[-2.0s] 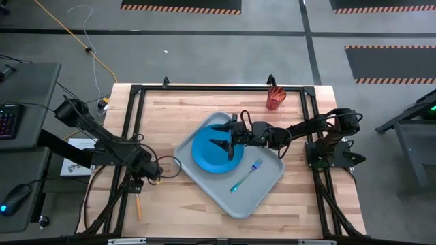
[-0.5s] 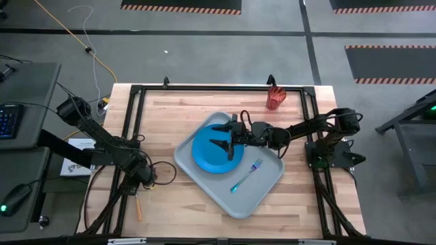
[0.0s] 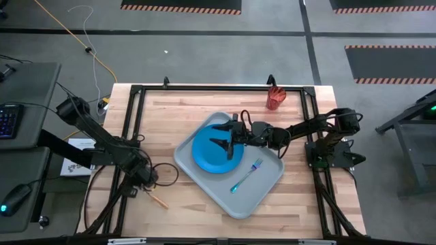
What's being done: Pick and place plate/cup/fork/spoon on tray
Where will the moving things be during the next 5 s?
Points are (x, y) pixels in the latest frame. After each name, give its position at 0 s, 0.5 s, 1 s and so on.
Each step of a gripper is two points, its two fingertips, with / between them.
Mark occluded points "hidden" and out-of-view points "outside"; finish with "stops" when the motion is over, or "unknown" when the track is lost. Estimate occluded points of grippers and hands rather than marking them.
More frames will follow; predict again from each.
spoon with wooden handle: (153, 196) (169, 170) (185, 145) (197, 130) (202, 127) (205, 127) (208, 128) (208, 129) (208, 127) (207, 124) (208, 124)
robot's left gripper: (137, 183)/(137, 183) (147, 183)/(146, 183) (170, 140)/(170, 140) (187, 130)/(187, 130) (195, 131)/(195, 131) (202, 135)/(202, 135) (201, 134)/(201, 134) (201, 133)/(201, 134) (189, 123)/(193, 130) (179, 118)/(181, 126) (191, 125)/(194, 135)
robot's right gripper: (210, 139)/(212, 128) (210, 139)/(212, 129) (210, 143)/(211, 132) (210, 144)/(211, 132) (210, 137)/(213, 125) (205, 136)/(208, 124) (206, 130)/(208, 124) (207, 128)/(207, 127) (209, 126)/(209, 126) (218, 119)/(218, 119) (206, 120)/(206, 120)

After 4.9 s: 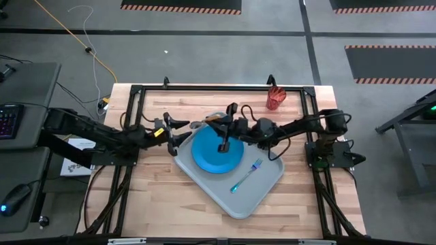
spoon with wooden handle: (205, 122) (219, 131) (214, 137) (205, 132) (197, 128) (188, 123) (185, 120) (182, 117) (182, 116) (184, 116) (186, 116)
robot's left gripper: (190, 123)/(192, 133) (192, 124)/(195, 135) (201, 127)/(202, 139) (205, 131)/(204, 142) (205, 135)/(205, 136) (182, 119)/(183, 120) (164, 114)/(164, 115) (168, 110)/(168, 111) (169, 110)/(169, 110) (173, 110)/(173, 111) (174, 111)/(175, 115)
robot's right gripper: (207, 120)/(207, 120) (218, 131)/(218, 130) (209, 136)/(209, 135) (205, 139)/(205, 138) (205, 140)/(205, 139) (219, 138)/(221, 131) (213, 126)/(216, 118) (204, 122)/(207, 116) (203, 123)/(205, 116) (203, 121)/(205, 118) (204, 119)/(204, 119)

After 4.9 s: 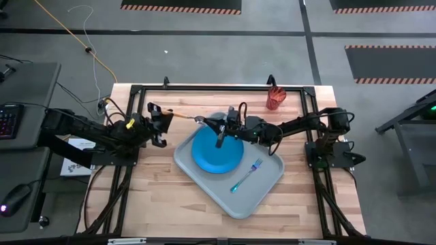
spoon with wooden handle: (185, 116) (193, 115) (198, 128) (204, 142) (205, 147) (203, 146) (201, 144) (198, 139) (195, 134) (201, 127) (208, 119)
robot's left gripper: (174, 111)/(174, 114) (176, 110)/(179, 118) (185, 113)/(189, 124) (193, 132)/(194, 143) (196, 144)/(195, 154) (200, 143)/(200, 152) (197, 147)/(197, 148) (192, 140)/(192, 141) (192, 138)/(191, 139) (202, 132)/(202, 133) (206, 126)/(206, 127)
robot's right gripper: (204, 119)/(204, 119) (215, 117)/(215, 117) (241, 120)/(241, 120) (233, 135)/(233, 135) (221, 140)/(221, 140) (221, 140)/(221, 140) (222, 142)/(223, 141) (249, 141)/(252, 134) (246, 146)/(250, 140) (234, 140)/(236, 133) (211, 130)/(214, 122)

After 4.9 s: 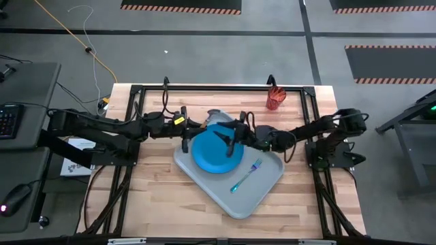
spoon with wooden handle: (208, 119) (206, 120) (204, 120) (211, 122) (213, 120) (217, 120) (234, 136) (245, 152) (247, 161) (249, 169) (249, 168)
robot's left gripper: (207, 127)/(207, 128) (203, 125)/(203, 126) (207, 128)/(207, 129) (215, 131)/(215, 132) (216, 129)/(216, 130) (215, 125)/(215, 131) (197, 116)/(197, 126) (185, 111)/(185, 121) stops
robot's right gripper: (214, 131)/(217, 124) (210, 126)/(212, 119) (210, 125)/(212, 118) (209, 126)/(211, 118) (210, 125)/(211, 120) (213, 121)/(213, 120) (228, 136)/(228, 135) (249, 163)/(250, 163) (248, 172)/(248, 172) stops

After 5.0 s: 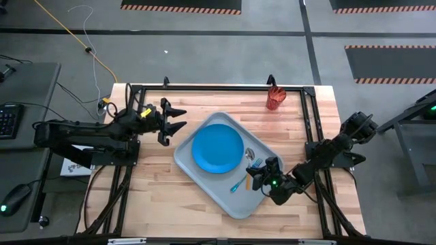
spoon with wooden handle: (249, 168) (245, 164) (242, 162) (242, 165) (240, 167) (236, 167) (232, 171) (247, 188) (249, 192) stops
robot's left gripper: (187, 112)/(187, 122) (206, 125)/(204, 134) (232, 144)/(229, 153) (241, 147)/(238, 156) (240, 150)/(239, 155) (240, 149)/(240, 150) (236, 153)/(236, 153) (254, 177)/(254, 177) (258, 181)/(258, 181) (258, 179)/(258, 179) (262, 175)/(261, 176)
robot's right gripper: (246, 169)/(247, 169) (243, 163)/(243, 162) (240, 162)/(240, 162) (239, 165)/(240, 165) (238, 166)/(238, 166) (237, 168)/(239, 166) (252, 167)/(255, 163) (259, 160)/(262, 155) stops

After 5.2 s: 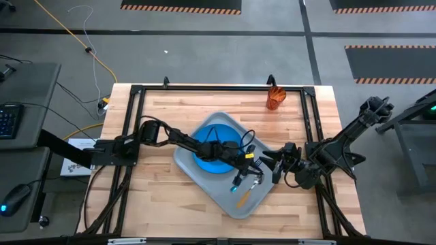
spoon with wooden handle: (249, 192) (242, 188) (240, 186) (240, 186) (240, 186) (240, 186) (241, 186) (242, 186) (244, 186) (249, 181) (238, 171)
robot's left gripper: (262, 173)/(261, 176) (263, 169)/(261, 173) (229, 158)/(228, 161) (203, 136)/(202, 139) (196, 135)/(196, 138) stops
robot's right gripper: (260, 157)/(263, 153) (260, 157)/(263, 152) (260, 158)/(263, 153) (245, 176)/(248, 172) (239, 181)/(244, 177) (239, 181)/(245, 178) (242, 181)/(248, 178) (245, 182)/(249, 180) (246, 181)/(247, 181) (250, 174)/(250, 174) (242, 153)/(242, 153)

